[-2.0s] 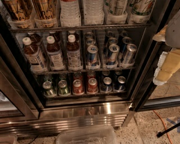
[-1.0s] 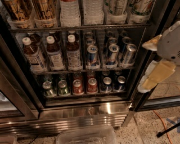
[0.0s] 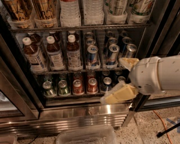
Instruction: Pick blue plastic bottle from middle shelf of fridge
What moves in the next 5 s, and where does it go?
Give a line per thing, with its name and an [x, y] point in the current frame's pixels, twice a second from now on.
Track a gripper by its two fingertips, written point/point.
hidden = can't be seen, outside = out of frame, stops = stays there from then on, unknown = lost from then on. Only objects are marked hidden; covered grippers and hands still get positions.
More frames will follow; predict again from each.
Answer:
robot gripper: [101, 101]/[119, 60] [93, 101]/[114, 61] [85, 100]/[109, 63] [78, 98]/[106, 64] [73, 94]/[106, 67] [74, 93]/[107, 67] [72, 91]/[105, 67] [70, 91]/[103, 68] [63, 89]/[99, 67] [51, 91]/[89, 69] [40, 94]/[79, 71]

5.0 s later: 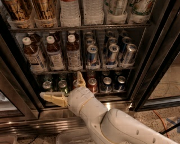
robot gripper: [40, 94]/[79, 71] [38, 94]/[76, 73] [40, 92]/[78, 73] [40, 91]/[79, 72] [43, 87]/[80, 68] [43, 86]/[80, 66] [44, 85]/[80, 65] [52, 77]/[70, 67] [53, 76]/[70, 67] [51, 77]/[71, 66] [53, 75]/[69, 66]

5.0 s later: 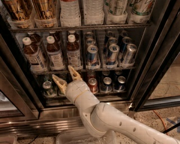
robot gripper: [53, 75]/[69, 66] [52, 74]/[70, 63] [50, 72]/[69, 60] [49, 70]/[67, 58] [48, 68]/[65, 56] [46, 66]/[63, 54] [46, 64]/[63, 53] [45, 62]/[62, 52] [47, 60]/[62, 51] [47, 60]/[62, 51] [46, 58]/[61, 49]

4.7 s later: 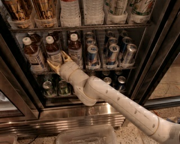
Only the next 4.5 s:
tea bottle with blue label and white cap: [54, 53] [53, 51] [53, 52] [54, 53] [55, 55] [56, 54] [58, 56] [60, 58] [64, 64] [67, 68]
robot gripper: [47, 60]/[62, 51] [46, 57]/[60, 48] [46, 57]/[60, 47] [46, 59]/[61, 48] [46, 61]/[61, 48] [48, 62]/[62, 47] [51, 65]/[65, 49] [55, 69]/[67, 53] [59, 76]/[70, 59] [63, 82]/[73, 63]

